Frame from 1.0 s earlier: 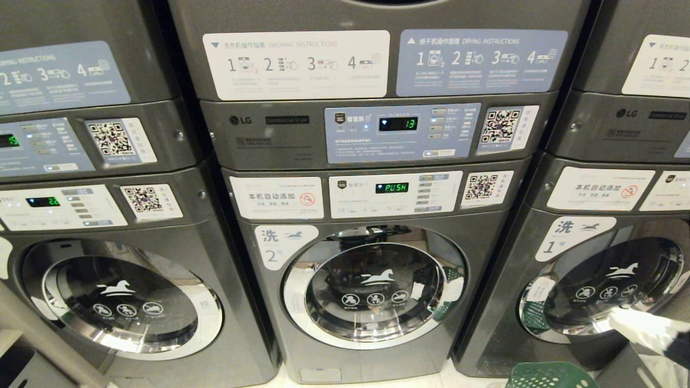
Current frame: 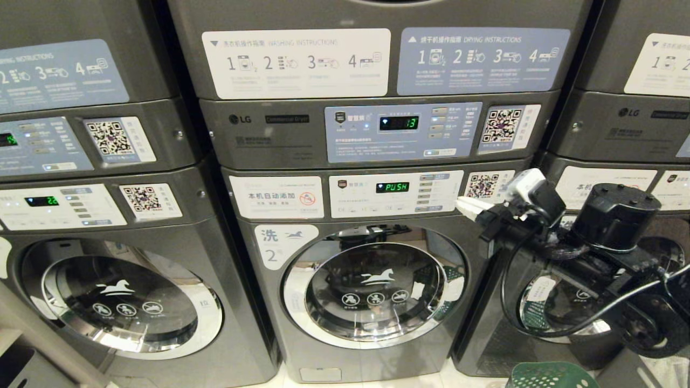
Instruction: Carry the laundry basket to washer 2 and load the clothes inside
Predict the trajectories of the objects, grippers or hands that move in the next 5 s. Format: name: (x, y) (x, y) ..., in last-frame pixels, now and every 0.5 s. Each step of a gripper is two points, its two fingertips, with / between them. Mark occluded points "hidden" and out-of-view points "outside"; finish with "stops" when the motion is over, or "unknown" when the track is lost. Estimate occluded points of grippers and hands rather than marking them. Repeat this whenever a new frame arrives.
robot's right gripper: (460, 200)/(462, 199) (448, 195)/(449, 194) (443, 182)/(444, 182) (435, 182)/(436, 182) (430, 183)/(432, 182) (427, 183)/(428, 182) (428, 194)/(429, 194) (431, 222)/(432, 221) (429, 213)/(430, 212) (428, 209)/(429, 208) (425, 205)/(426, 205)

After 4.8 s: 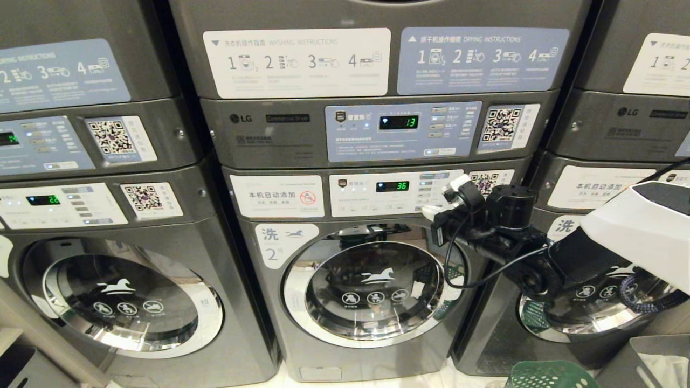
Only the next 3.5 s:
robot's right gripper: (426, 207)/(427, 206) (424, 207)/(425, 207) (422, 205)/(423, 205) (426, 210)/(427, 209) (442, 222)/(443, 221) (571, 263)/(573, 262) outside outside

